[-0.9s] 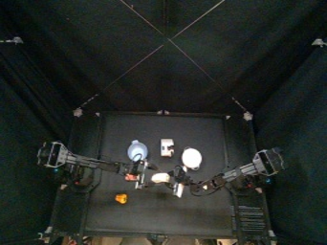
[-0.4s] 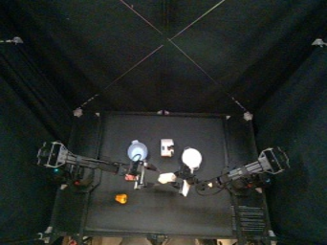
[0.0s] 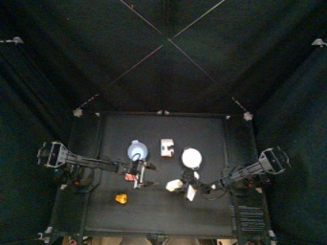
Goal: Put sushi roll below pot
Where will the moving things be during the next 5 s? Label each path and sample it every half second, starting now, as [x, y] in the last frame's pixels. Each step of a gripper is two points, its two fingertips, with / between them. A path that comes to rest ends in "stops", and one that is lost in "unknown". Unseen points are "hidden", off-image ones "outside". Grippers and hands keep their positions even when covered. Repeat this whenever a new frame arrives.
white sushi roll: [174, 185] [178, 196] [178, 189] [183, 191] [189, 180] [190, 184] [191, 184] [189, 187] [189, 191] stops
robot's right gripper: [176, 192]/[178, 183] [180, 198]/[182, 192] [180, 190]/[184, 189] [184, 192]/[188, 190] [186, 184]/[193, 181] [185, 188]/[193, 186] [186, 187]/[194, 186] [183, 189]/[194, 187] [184, 191]/[195, 190] [183, 192]/[193, 190] [183, 189]/[191, 189]

